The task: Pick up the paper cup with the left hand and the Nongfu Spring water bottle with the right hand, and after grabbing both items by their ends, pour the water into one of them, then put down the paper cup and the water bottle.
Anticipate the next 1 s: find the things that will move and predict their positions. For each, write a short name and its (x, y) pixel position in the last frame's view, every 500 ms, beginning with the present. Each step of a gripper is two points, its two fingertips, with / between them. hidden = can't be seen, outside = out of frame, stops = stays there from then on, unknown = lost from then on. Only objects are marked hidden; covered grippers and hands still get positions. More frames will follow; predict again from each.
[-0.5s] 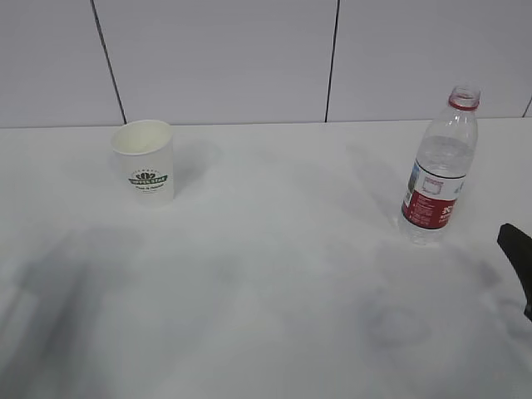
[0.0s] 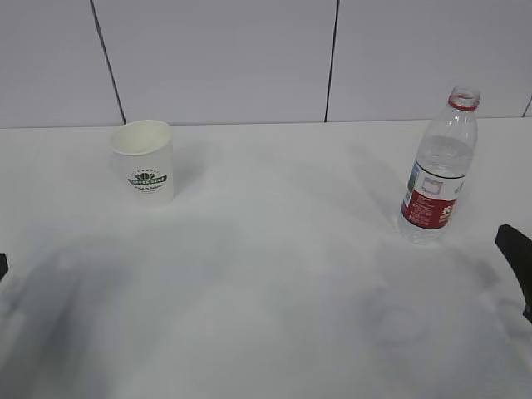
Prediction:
robot's left gripper: outside/(0, 255) outside/(22, 268) outside/(31, 265)
robot's right gripper: (501, 235)/outside (489, 239)/outside (485, 238)/outside

